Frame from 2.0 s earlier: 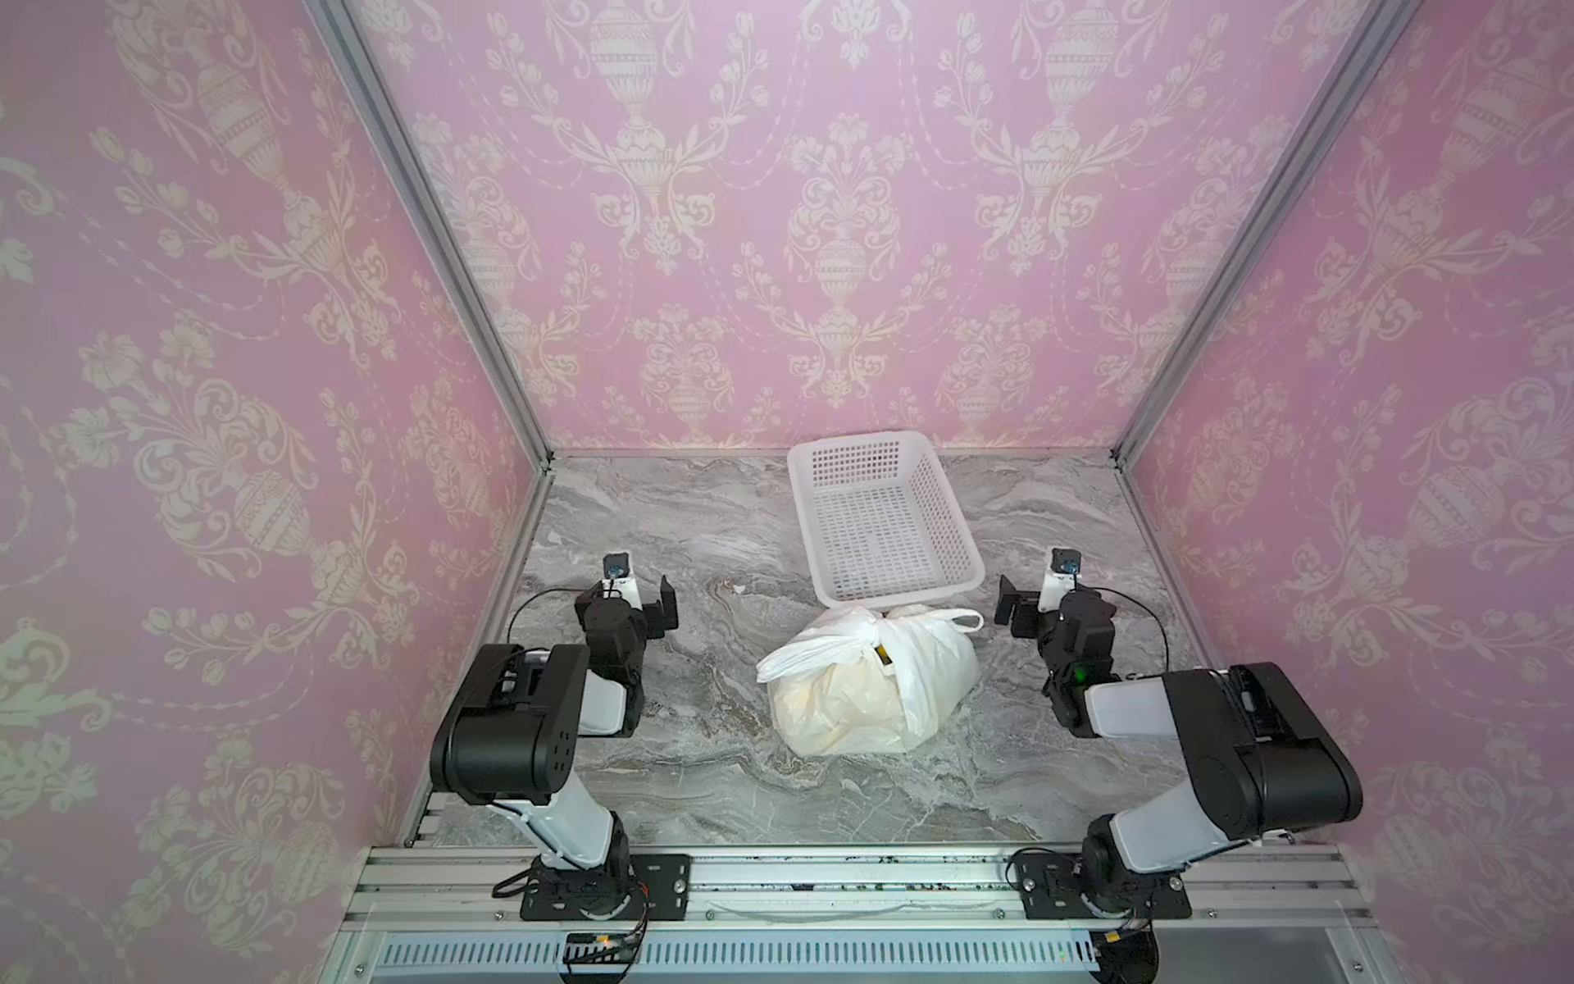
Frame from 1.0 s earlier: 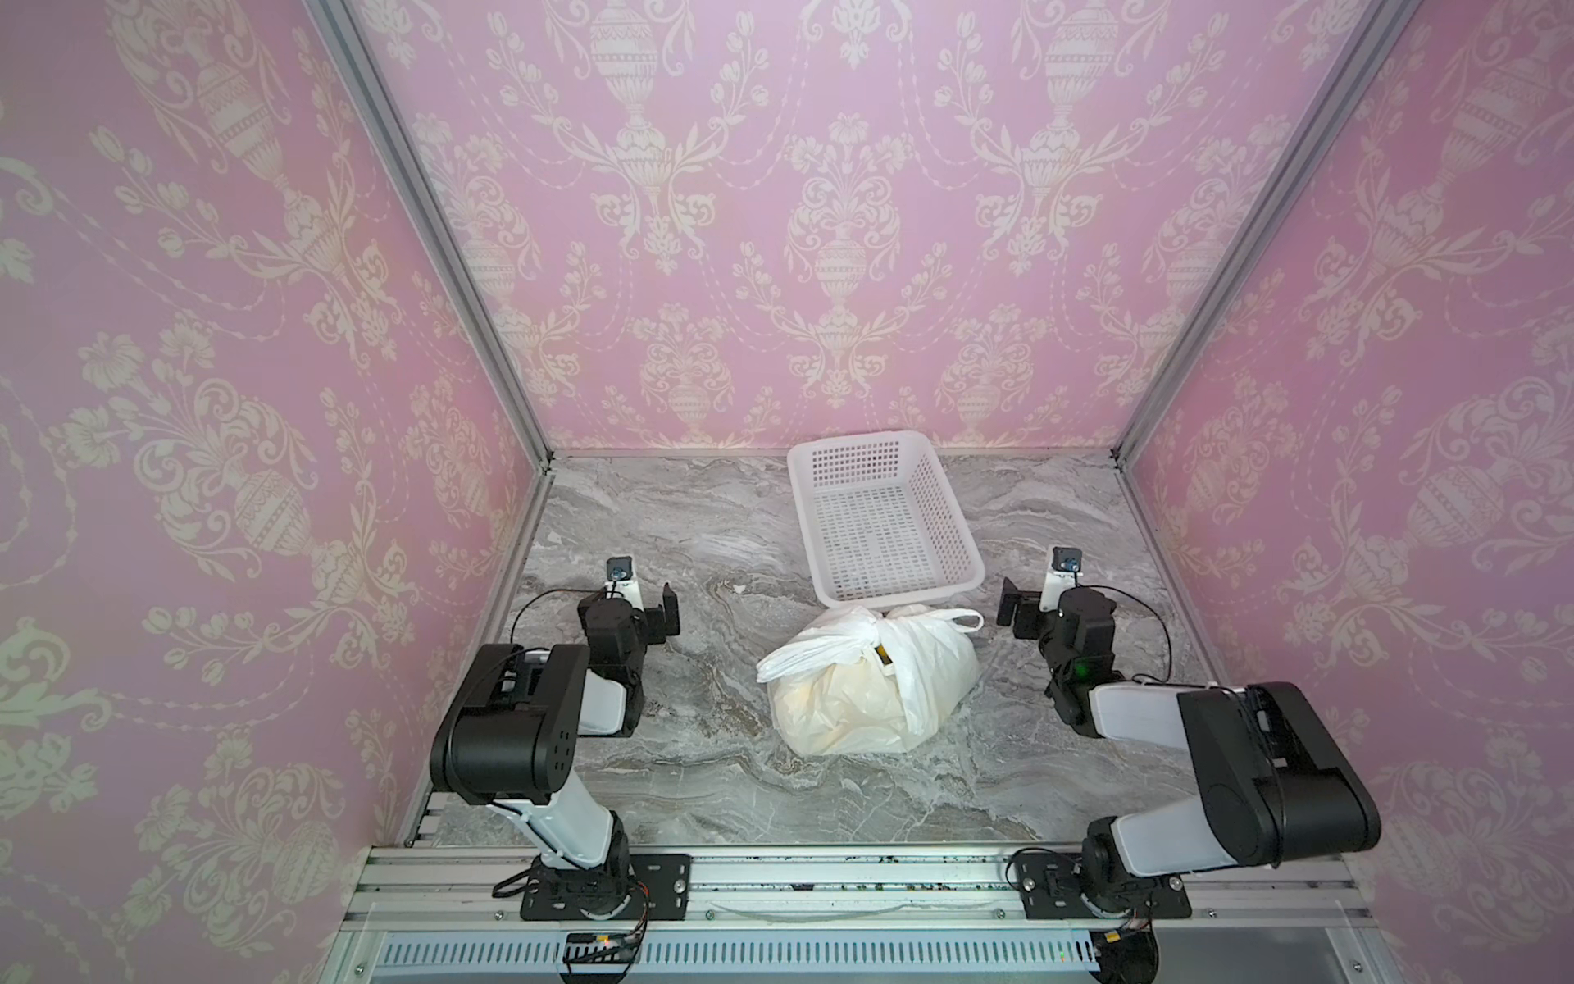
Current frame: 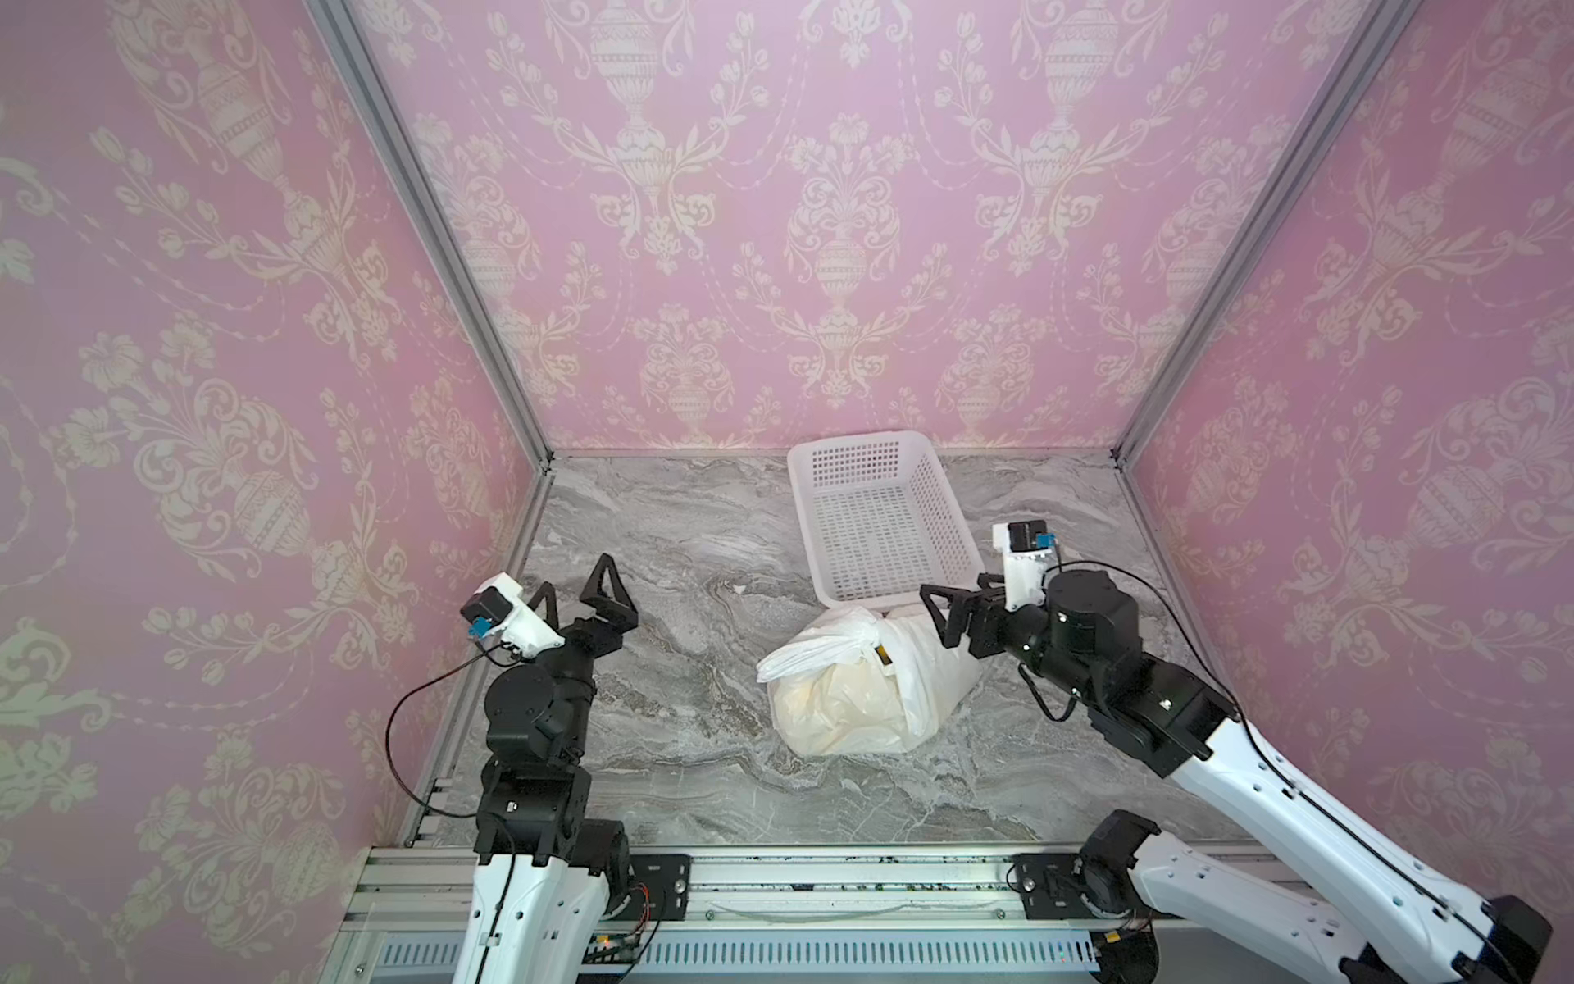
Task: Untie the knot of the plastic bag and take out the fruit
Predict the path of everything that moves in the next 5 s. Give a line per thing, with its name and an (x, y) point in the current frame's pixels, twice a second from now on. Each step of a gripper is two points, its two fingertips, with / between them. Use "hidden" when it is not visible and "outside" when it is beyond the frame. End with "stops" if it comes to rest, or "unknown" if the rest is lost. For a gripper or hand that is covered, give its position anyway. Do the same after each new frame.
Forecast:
white plastic bag: (868, 679) (868, 679) (868, 679) (868, 679) (866, 679) (852, 685) (847, 688) (846, 689) (841, 689) (816, 680) (805, 673)
robot's left gripper: (550, 585)/(607, 558) (583, 595)/(626, 554) (629, 603)/(677, 578) (699, 621)/(747, 612) (732, 618)/(790, 620) (778, 615)/(839, 629) (804, 619)/(838, 630) (803, 617)/(847, 633) (816, 624)/(817, 624) (752, 611)/(754, 612) (700, 610)/(702, 610)
robot's right gripper: (925, 588)/(978, 579) (860, 630)/(912, 603) (887, 661)/(939, 641) (879, 647)/(922, 633) (892, 648)/(905, 643) (880, 650)/(880, 650) (868, 650)/(868, 650) (867, 649)/(867, 649) (871, 645)/(871, 645) (889, 630)/(889, 630) (915, 619)/(915, 619)

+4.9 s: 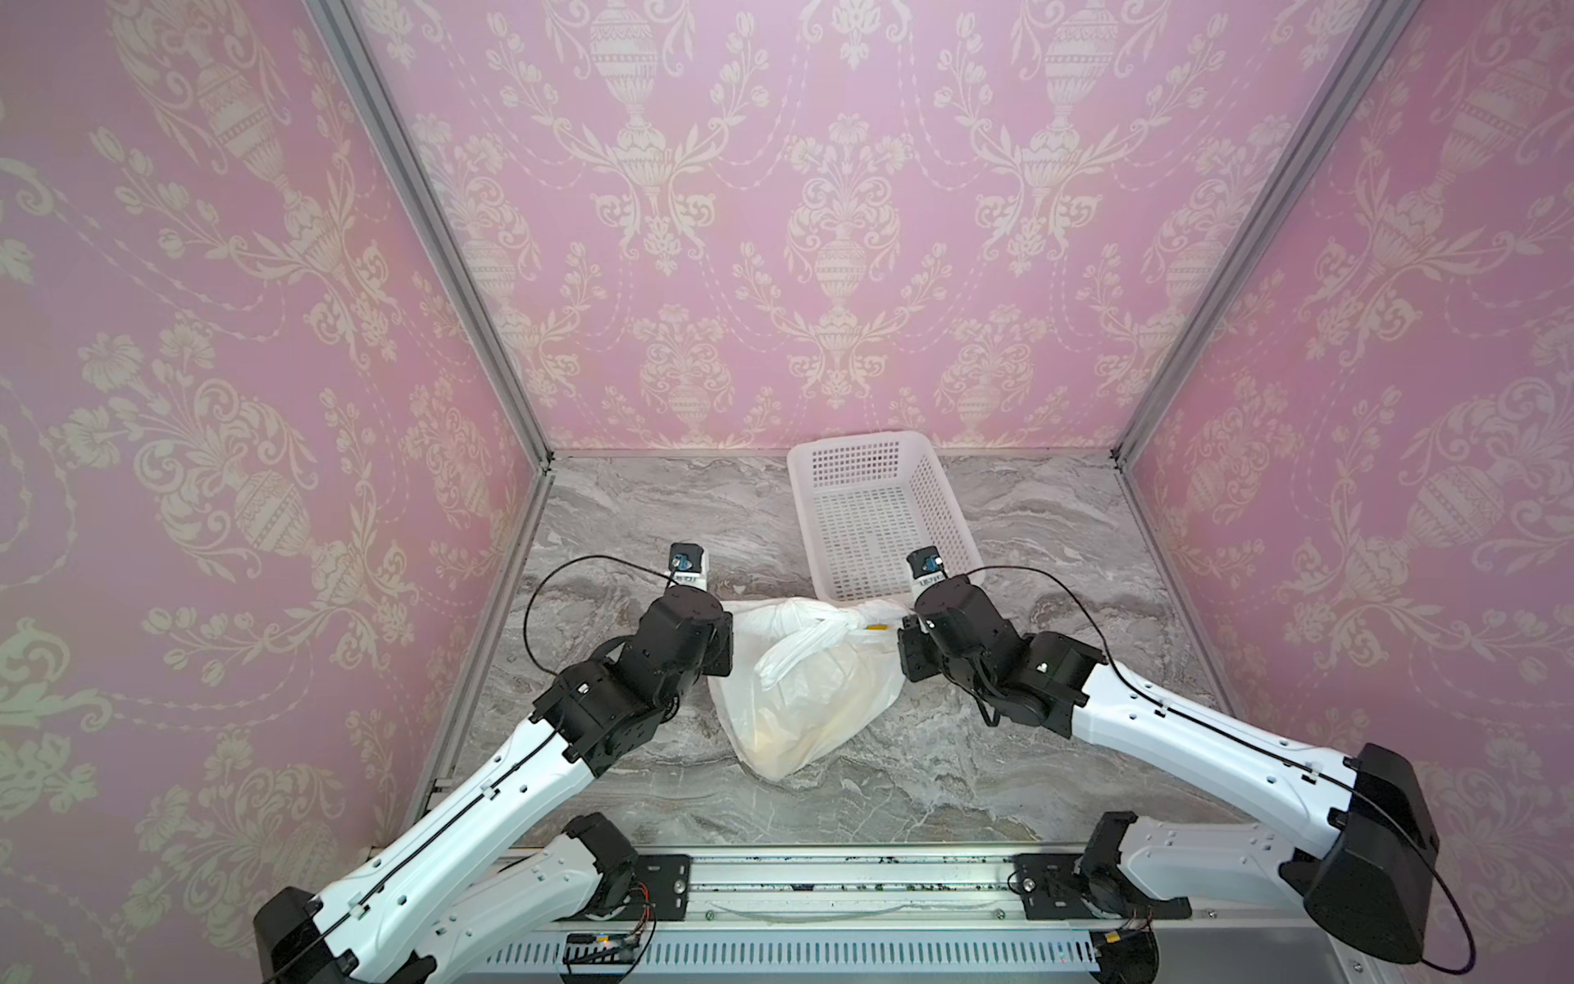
long yellow fruit: (873, 627) hidden (804, 637) hidden hidden hidden hidden (841, 637) stops
robot's left gripper: (709, 610)/(711, 610) (677, 611)/(678, 611) (673, 612)/(681, 611) (650, 611)/(703, 607) (658, 617)/(724, 615) (674, 621)/(738, 622) (703, 614)/(765, 625) (758, 632)/(817, 659) (759, 633)/(817, 659) (786, 663)/(843, 693) (801, 632)/(802, 632)
robot's right gripper: (906, 621)/(906, 621) (951, 628)/(951, 628) (918, 623)/(963, 621) (864, 646)/(917, 614) (809, 656)/(863, 610) (786, 640)/(832, 601) (856, 573)/(856, 573) (887, 577)/(887, 577) (892, 577)/(892, 577) (907, 582)/(907, 582) (912, 591)/(912, 591)

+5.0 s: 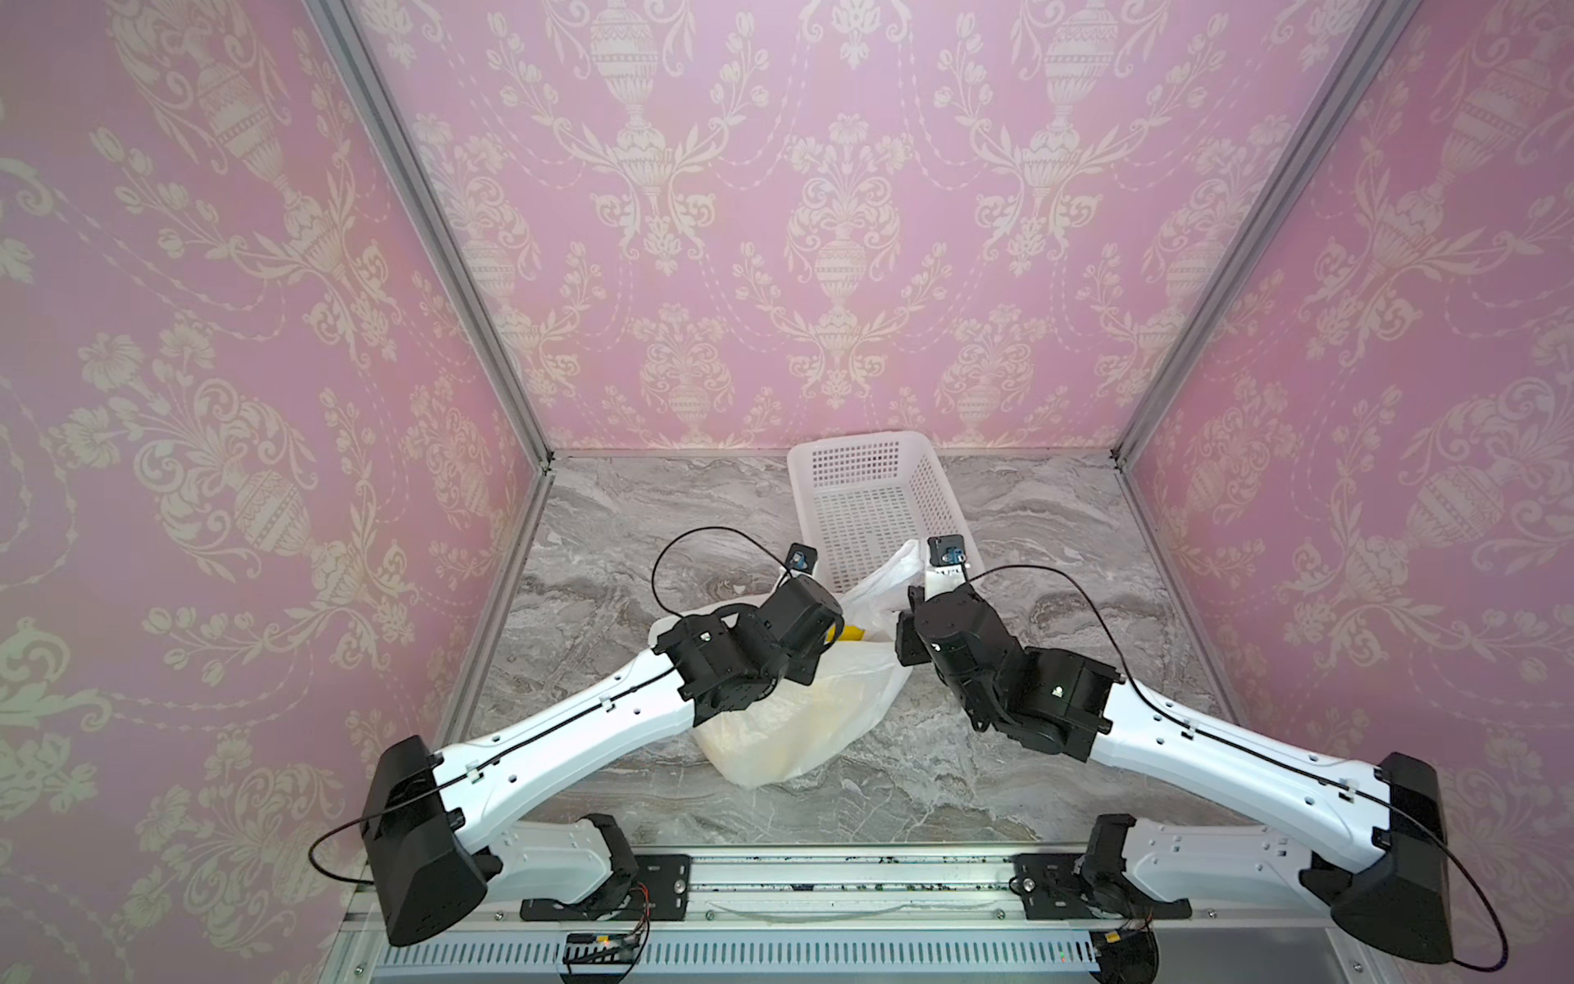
white plastic bag: (792, 672) (755, 659) (671, 546) (680, 542) (681, 584) (679, 610) (679, 610) (681, 610) (672, 605) (674, 610) (682, 620)
long yellow fruit: (841, 637) hidden hidden (689, 546) (702, 589) (711, 615) (711, 615) (711, 615) (723, 619) (727, 628) (725, 637)
orange fruit: hidden hidden hidden (649, 549) hidden hidden hidden hidden (647, 620) stops
robot's left gripper: (794, 627)/(796, 627) (667, 521)/(668, 520) (615, 396)/(617, 395) (660, 532)/(661, 531) (666, 620)/(667, 620) (670, 671)/(671, 670) (670, 671)/(671, 670) (667, 666)/(669, 665) (596, 637)/(658, 612) (501, 578)/(579, 545) (572, 533)/(647, 515)
robot's right gripper: (910, 591)/(910, 591) (811, 536)/(811, 536) (743, 438)/(743, 438) (801, 514)/(801, 514) (778, 587)/(835, 570) (756, 647)/(801, 587) (725, 678)/(750, 611) (743, 614)/(744, 611) (773, 560)/(773, 560) (808, 573)/(808, 573) (826, 584)/(826, 584)

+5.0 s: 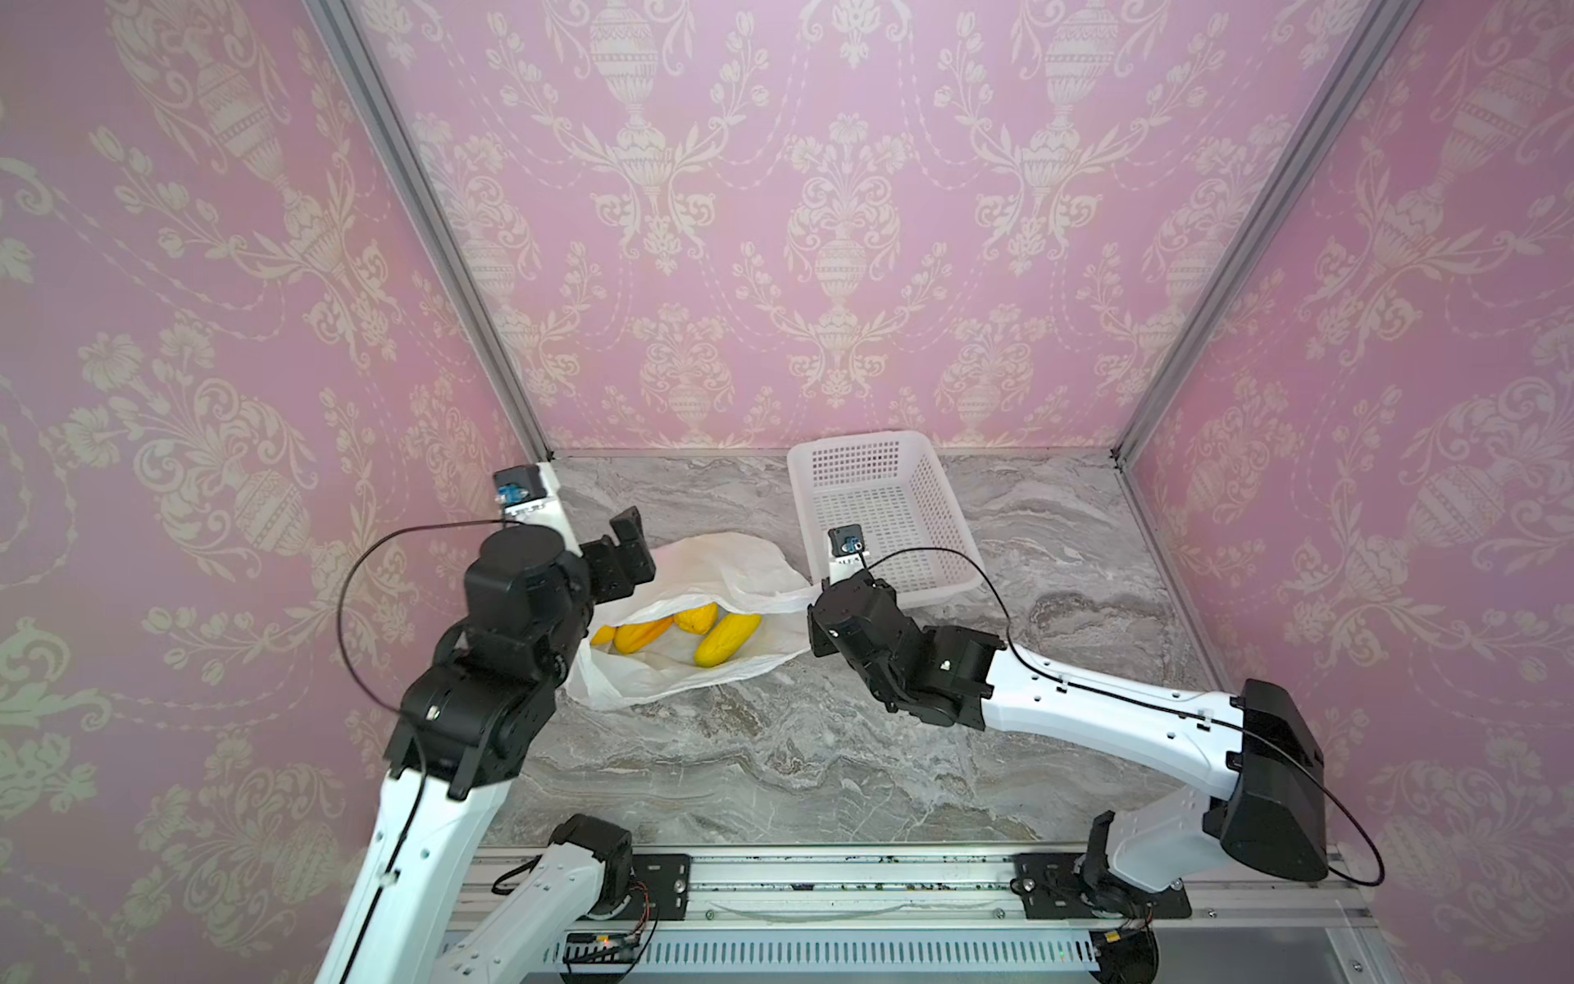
white plastic bag: (681, 620) (689, 625) (686, 627) (695, 629) (700, 606) (713, 569) (710, 616) (718, 638) (730, 646) stops
round yellow fruit: (603, 632) hidden hidden hidden (713, 632) (721, 618) (725, 629) stops
long yellow fruit: (725, 637) (725, 637) (725, 637) (725, 637) (740, 625) hidden (762, 625) stops
oval yellow fruit: (696, 615) hidden hidden (701, 620) (723, 584) hidden (750, 588) stops
orange fruit: (642, 630) hidden hidden hidden hidden hidden hidden (716, 600) hidden hidden hidden
red fruit: hidden hidden hidden hidden (706, 608) (714, 594) (728, 573) (730, 594) hidden (730, 595) (730, 595)
robot's left gripper: (556, 533)/(633, 514) (619, 625)/(685, 614) (642, 632)/(709, 628) (680, 584)/(682, 584) (682, 482)/(683, 482) (665, 425)/(666, 425) (692, 548)/(694, 549) (706, 583)/(708, 584) (715, 594)/(716, 595) (733, 589)/(735, 589) (727, 583)/(728, 584)
robot's right gripper: (825, 583)/(825, 583) (836, 596)/(836, 596) (840, 593)/(840, 593) (832, 601)/(848, 597) (794, 632)/(843, 601) (781, 654)/(841, 605) (766, 669)/(823, 619) (816, 627)/(838, 613) (870, 611)/(870, 611) (875, 647)/(916, 634) (833, 655)/(873, 630)

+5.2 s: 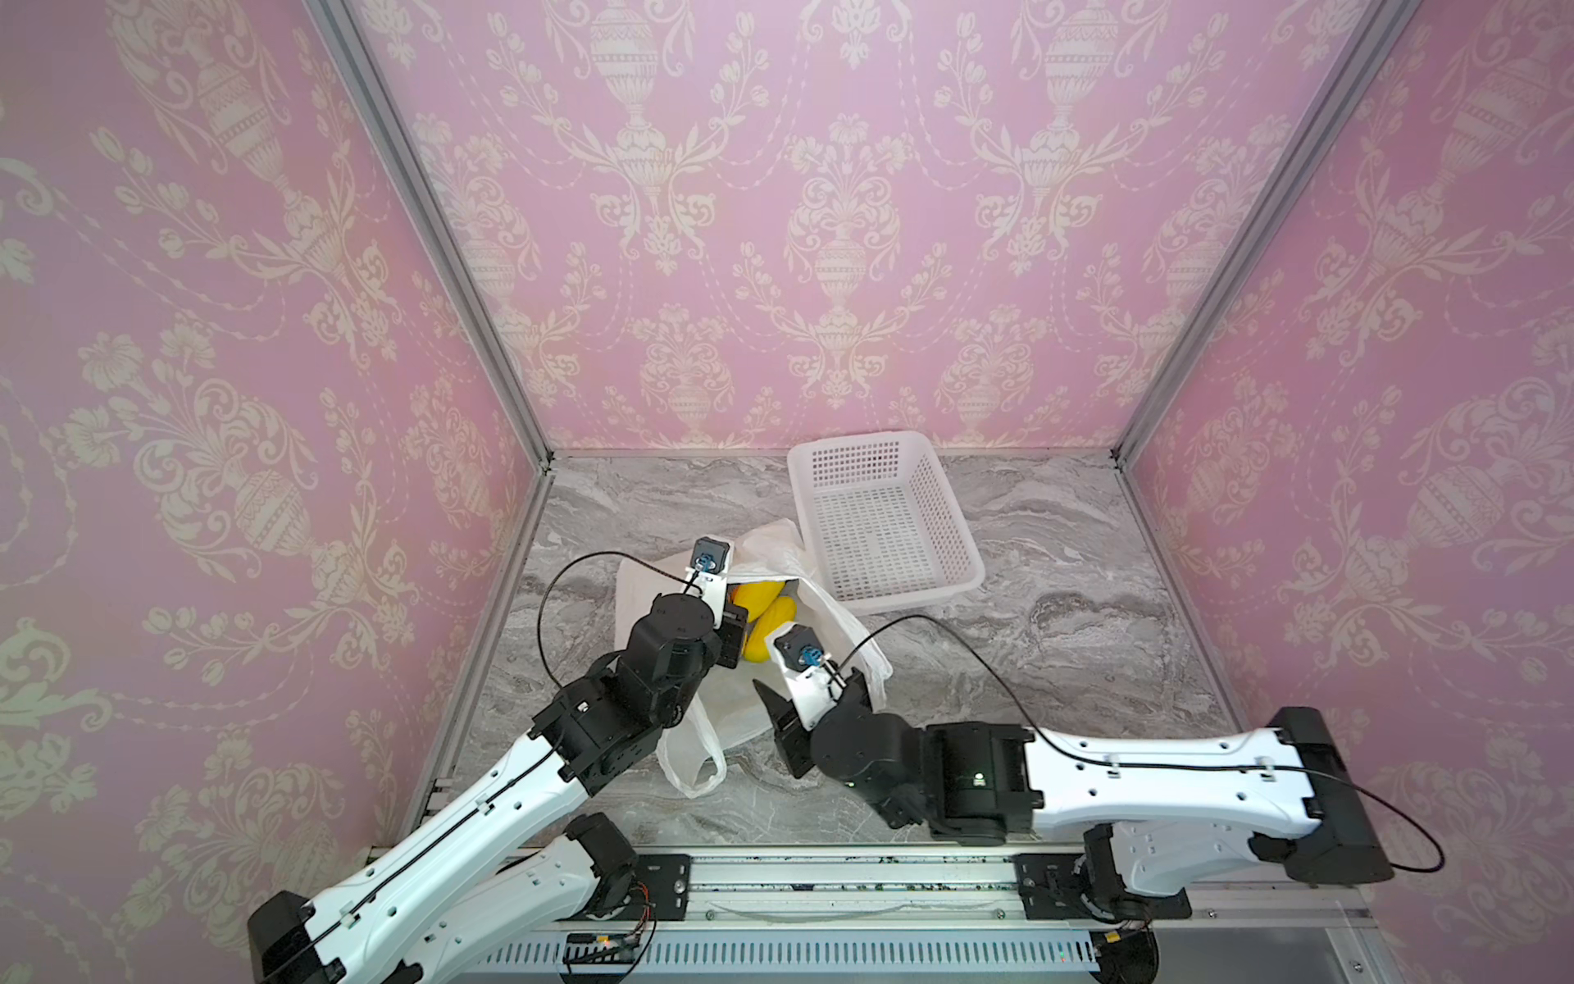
white plastic basket: (883, 519) (883, 519) (883, 519) (883, 519) (883, 519) (883, 519) (883, 519) (883, 519) (883, 519) (886, 526) (907, 560)
round yellow fruit: (723, 637) (723, 637) hidden hidden hidden hidden (742, 691) (849, 616) (959, 536) hidden hidden
robot's left gripper: (724, 582)/(726, 583) (717, 580)/(718, 581) (715, 580)/(717, 580) (716, 580)/(717, 581) (716, 580)/(718, 581) (717, 580)/(718, 581) (695, 571)/(697, 571) stops
robot's right gripper: (757, 683)/(784, 662) (716, 714)/(739, 698) (727, 681)/(760, 668) (681, 657)/(729, 638) (690, 638)/(738, 619) (718, 650)/(745, 636) (714, 714)/(743, 684) (812, 637)/(850, 617) (927, 546)/(961, 547) (879, 564)/(909, 562) (927, 613)/(958, 613)

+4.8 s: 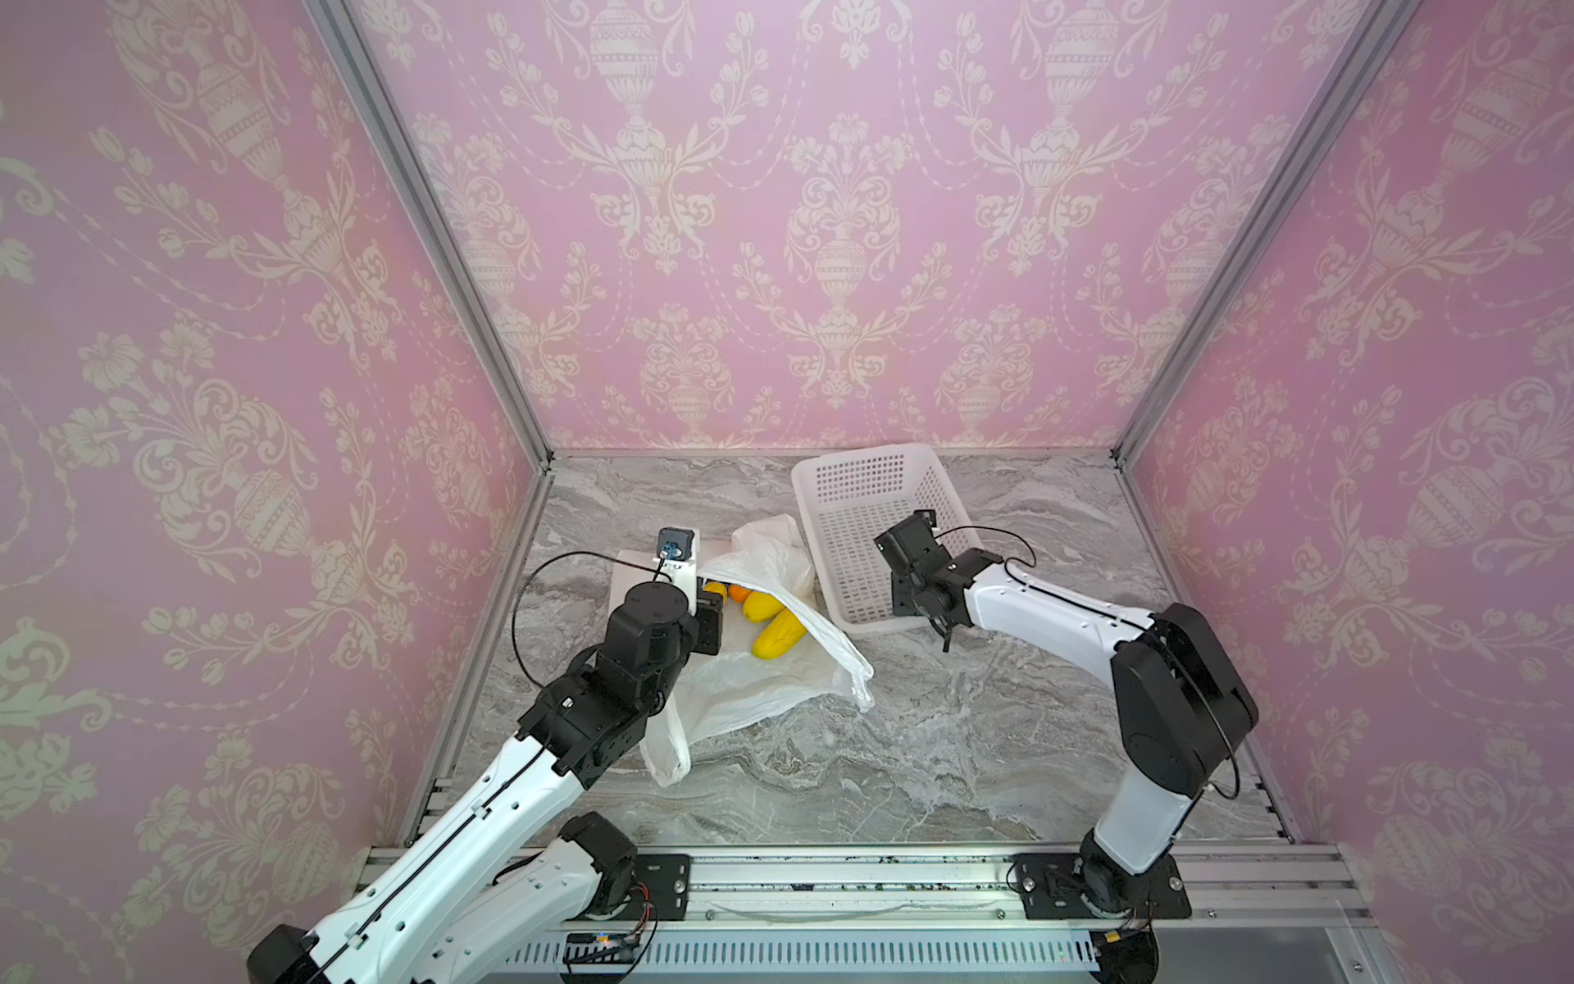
white plastic basket: (890, 536) (932, 595) stops
robot's right gripper: (907, 590)/(938, 589) (954, 641)/(987, 643) (948, 635)/(980, 637) (951, 624)/(994, 629) (960, 602)/(1011, 610) (855, 656)/(885, 634) (713, 720)/(729, 699) (735, 678)/(756, 663) (723, 649)/(765, 637) (752, 627)/(803, 619) (766, 628)/(790, 624)

